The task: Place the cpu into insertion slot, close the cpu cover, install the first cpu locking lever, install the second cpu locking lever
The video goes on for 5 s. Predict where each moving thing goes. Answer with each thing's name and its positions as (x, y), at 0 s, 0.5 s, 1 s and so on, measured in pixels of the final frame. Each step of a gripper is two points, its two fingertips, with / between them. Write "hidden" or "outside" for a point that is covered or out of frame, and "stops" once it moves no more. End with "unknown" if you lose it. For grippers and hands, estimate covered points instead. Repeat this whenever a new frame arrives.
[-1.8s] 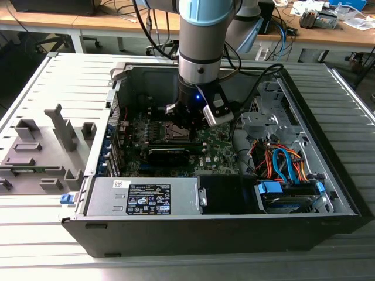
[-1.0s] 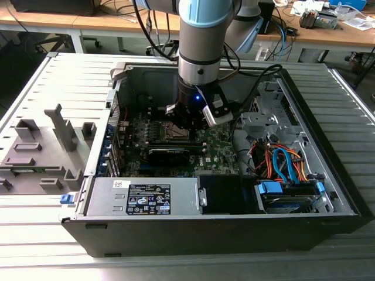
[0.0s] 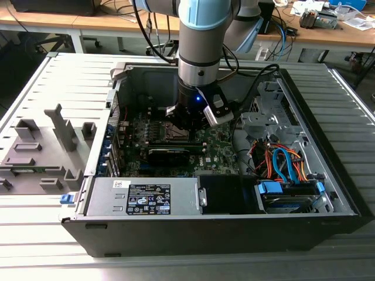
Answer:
gripper: (191, 139)/(191, 139) (191, 139)/(191, 139) (191, 139)/(191, 139) (191, 138)/(190, 138) (189, 138)/(189, 138) (186, 139)/(186, 139) (184, 139)/(184, 139) (181, 139)/(181, 139) (178, 139)/(178, 139) (174, 139)/(174, 139) (171, 139)/(171, 139)

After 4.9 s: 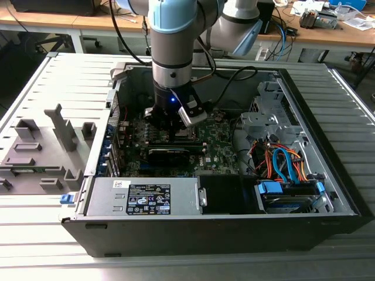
gripper: (172, 139)/(171, 139) (169, 140)/(168, 140) (167, 140)/(167, 140) (165, 140)/(165, 140) stops

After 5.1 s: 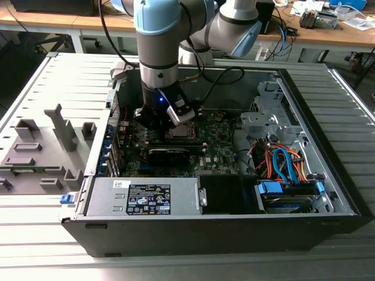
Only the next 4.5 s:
gripper: (163, 139)/(162, 139) (163, 137)/(163, 137) (172, 137)/(172, 137) (177, 135)/(177, 135) (178, 132)/(178, 132) (179, 129)/(179, 129) (180, 127)/(179, 127) (180, 125)/(180, 125) (180, 123)/(180, 123) (180, 120)/(180, 120)

